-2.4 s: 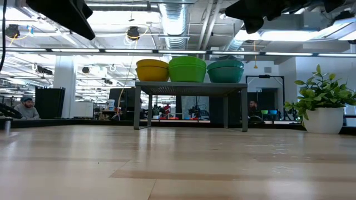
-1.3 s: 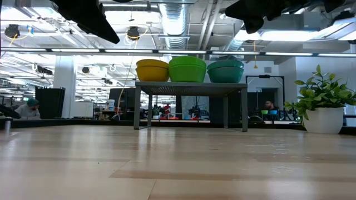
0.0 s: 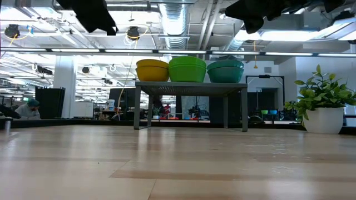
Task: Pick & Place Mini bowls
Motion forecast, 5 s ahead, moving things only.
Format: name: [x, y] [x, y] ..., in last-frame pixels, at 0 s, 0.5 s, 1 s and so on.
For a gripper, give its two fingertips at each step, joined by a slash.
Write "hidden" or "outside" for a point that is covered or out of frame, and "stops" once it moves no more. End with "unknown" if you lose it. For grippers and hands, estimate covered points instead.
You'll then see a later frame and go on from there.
yellow mini bowl: hidden hidden hidden hidden hidden hidden hidden hidden [52, 64] [93, 43] [137, 27]
robot's left gripper: [116, 32]/[113, 28] outside outside outside outside outside outside outside outside [98, 18]/[97, 17] [143, 17]/[143, 17]
robot's right gripper: [227, 12]/[226, 12] [227, 12]/[226, 12] [227, 11]/[226, 12] [222, 1]/[221, 2] [218, 9]/[218, 10] [218, 10]/[217, 11] [218, 10]/[217, 11] [218, 10]/[217, 11] [218, 10]/[217, 11] [218, 10]/[217, 11] [216, 8]/[215, 8]

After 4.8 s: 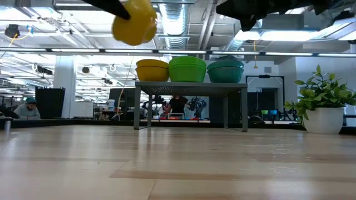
yellow mini bowl: [135, 22] [141, 34] [146, 47] [148, 56] [150, 55] [152, 59] [152, 65] stops
robot's left gripper: [130, 18]/[129, 18] [152, 27]/[152, 27] [151, 55]/[151, 55] [145, 59]/[145, 59] [148, 57]/[148, 57] [152, 65]/[152, 66] [152, 61]/[152, 62] [156, 41]/[157, 41] [137, 62]/[135, 60] [137, 67]/[134, 65] [143, 68]/[140, 66]
robot's right gripper: [217, 9]/[217, 10] [215, 14]/[215, 15] [216, 20]/[216, 21] [216, 21]/[216, 21] [216, 21]/[216, 21] [216, 20]/[216, 20] [216, 21]/[216, 21] [218, 25]/[218, 26] [241, 21]/[238, 26] outside outside

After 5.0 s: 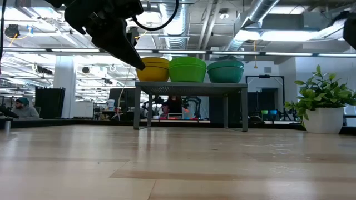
teal mini bowl: hidden hidden hidden hidden hidden hidden hidden [301, 57] [250, 35] [228, 55] [227, 60]
robot's left gripper: [143, 68]/[140, 66] [143, 67]/[141, 65] [144, 66]/[142, 65] [145, 66]/[142, 64] [146, 65]/[143, 63] [146, 65]/[143, 63] [147, 64]/[145, 62] [149, 62]/[146, 60] [150, 61]/[148, 58] [153, 59]/[152, 56] [154, 58]/[153, 56]
robot's right gripper: outside outside outside outside outside outside outside [309, 75]/[309, 76] [247, 30]/[247, 30] [234, 58]/[234, 58] [236, 62]/[236, 62]

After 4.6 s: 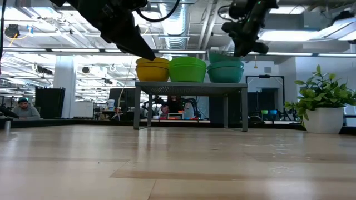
robot's left gripper: [153, 58]/[152, 56] [154, 58]/[153, 55] [154, 57]/[153, 55] [155, 57]/[153, 55] [140, 8]/[141, 5] [100, 7]/[100, 3] [88, 9]/[87, 4] [91, 22]/[90, 18] [95, 31]/[94, 27] [95, 25]/[92, 21] [102, 48]/[100, 45]
robot's right gripper: [233, 61]/[234, 61] [236, 63]/[236, 63] [235, 68]/[237, 69] [234, 62]/[236, 64] [241, 8]/[242, 11] outside/[259, 3] [281, 14]/[276, 19] [294, 15]/[288, 20] [292, 18]/[286, 23] [291, 21]/[286, 25] [291, 21]/[286, 25]

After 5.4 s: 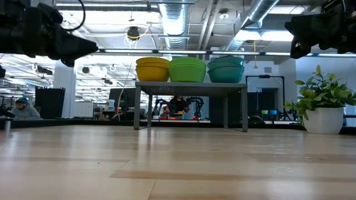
robot's left gripper: [97, 50]/[96, 47] [96, 56]/[93, 54] [97, 62]/[94, 60] stops

